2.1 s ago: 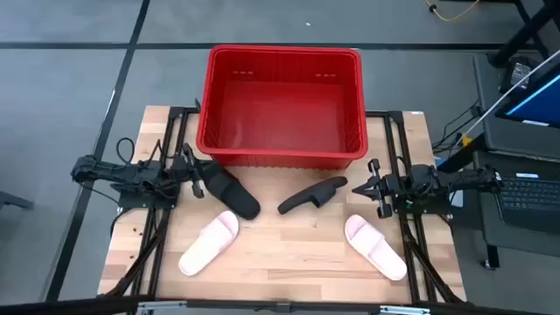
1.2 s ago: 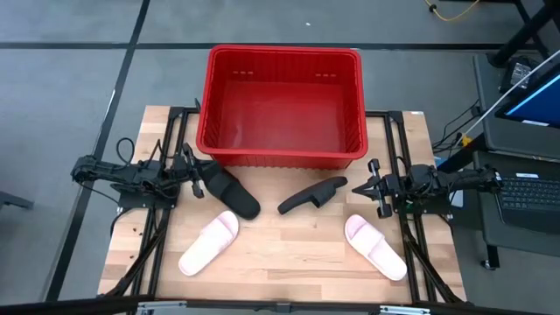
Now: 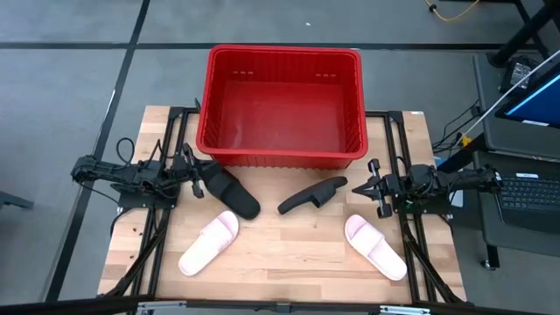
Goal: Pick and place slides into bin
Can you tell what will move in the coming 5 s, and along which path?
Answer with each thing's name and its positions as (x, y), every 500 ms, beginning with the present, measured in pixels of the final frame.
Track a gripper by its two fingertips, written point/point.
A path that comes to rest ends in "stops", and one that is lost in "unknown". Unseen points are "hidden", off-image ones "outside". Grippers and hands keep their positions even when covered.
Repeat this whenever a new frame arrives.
robot's left gripper: (219, 162)/(219, 162) (219, 162)/(219, 162) (219, 162)/(219, 162) (217, 163)/(217, 164) (217, 164)/(217, 165) (211, 169)/(211, 169) (221, 166)/(221, 167) (238, 189)/(238, 189) (233, 198)/(233, 198) stops
robot's right gripper: (353, 191)/(353, 190) (356, 187)/(355, 186) (353, 180)/(352, 179) (352, 181)/(352, 180) (352, 181)/(352, 180) (355, 182)/(354, 182) (359, 180)/(359, 180) (337, 205)/(337, 205) (333, 219)/(333, 219) (331, 233)/(331, 233) (324, 238)/(324, 238)

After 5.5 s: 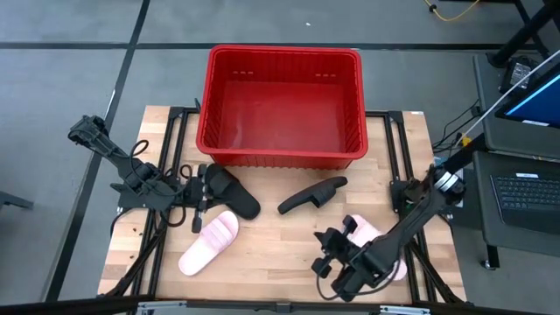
robot's right gripper: (315, 233)/(315, 233) (315, 229)/(315, 228) (309, 224)/(317, 218) (312, 217)/(322, 212) (312, 205)/(321, 202) (321, 205)/(330, 203) (321, 205)/(328, 204) (323, 200)/(323, 200) (321, 201)/(323, 200) (326, 205)/(327, 205) (325, 207)/(332, 204)

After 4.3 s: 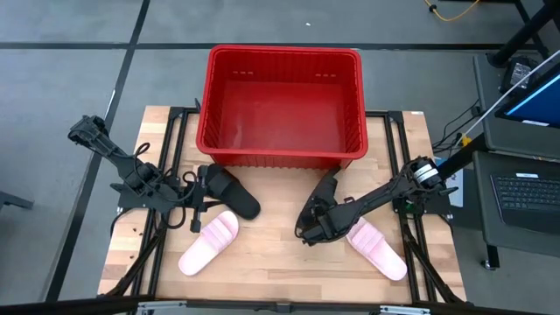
black slide: (318, 198) (318, 198) (318, 198) (318, 198) (318, 198) (319, 198) (320, 201) (317, 210) (304, 190) (294, 165) (296, 137)
robot's right gripper: (324, 207)/(326, 207) (324, 205)/(327, 204) (327, 208)/(339, 204) (327, 201)/(338, 199) (325, 196)/(335, 194) (329, 195)/(337, 193) (332, 196)/(333, 196) (330, 205)/(331, 204) (313, 194)/(314, 193) (306, 150)/(308, 149) (310, 126)/(311, 126)

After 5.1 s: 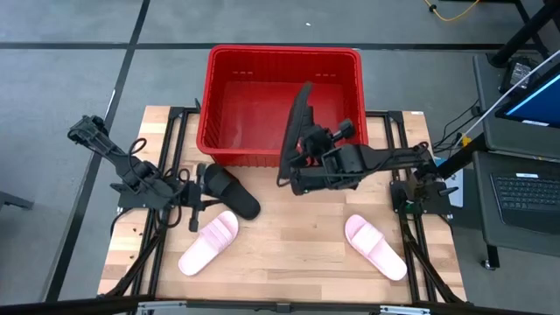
black slide: (297, 131) (311, 110) (324, 96) (332, 91) (332, 102) (329, 115) (327, 121) (329, 124) stops
robot's left gripper: (229, 200)/(229, 200) (229, 190)/(229, 191) (228, 178)/(228, 178) (226, 170)/(226, 170) stops
robot's right gripper: (311, 122)/(312, 122) (323, 102)/(324, 101) (340, 81)/(341, 80) (345, 78)/(345, 77) (343, 91)/(344, 90) (337, 103)/(337, 103) (335, 109)/(335, 108) (338, 112)/(338, 112) (336, 113)/(336, 112) (336, 117)/(336, 116) (334, 118)/(334, 117)

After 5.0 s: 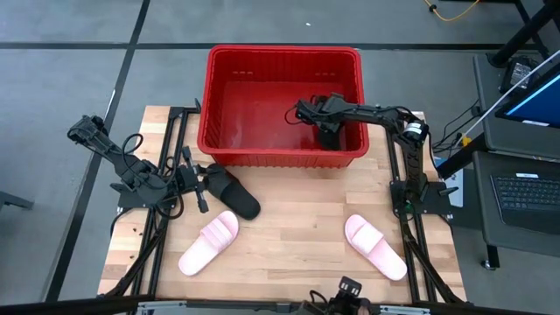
robot's left gripper: (226, 170)/(226, 170) (226, 170)/(226, 170) (226, 171)/(226, 171) (226, 171)/(226, 171) (226, 171)/(226, 171) (226, 171)/(226, 171) (226, 171)/(226, 171) (222, 168)/(222, 169) (216, 166)/(216, 166) (218, 176)/(218, 177) (227, 180)/(227, 180)
robot's right gripper: (334, 118)/(334, 117) (332, 121)/(334, 115) (326, 125)/(329, 116) (325, 126)/(329, 116) (323, 120)/(327, 111) (323, 113)/(329, 103) (307, 109)/(308, 107) (296, 112)/(296, 112) (305, 116)/(305, 116) (308, 153)/(308, 153) (325, 168)/(325, 167)

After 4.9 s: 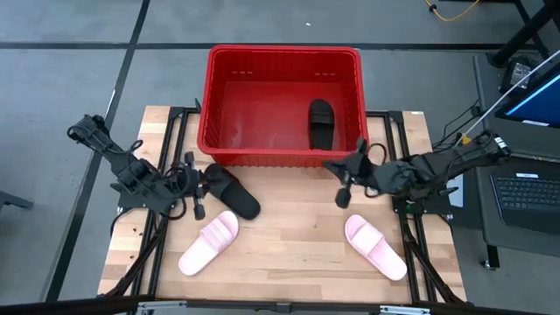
robot's left gripper: (226, 180)/(226, 180) (214, 187)/(214, 187) (215, 190)/(217, 192) (218, 189)/(222, 197) (221, 195)/(227, 202) (220, 197)/(227, 203) (215, 192)/(222, 197) (219, 194)/(226, 199) (216, 187)/(223, 192) (217, 186)/(222, 189) (218, 192)/(218, 192)
robot's right gripper: (321, 163)/(322, 163) (330, 184)/(330, 183) stops

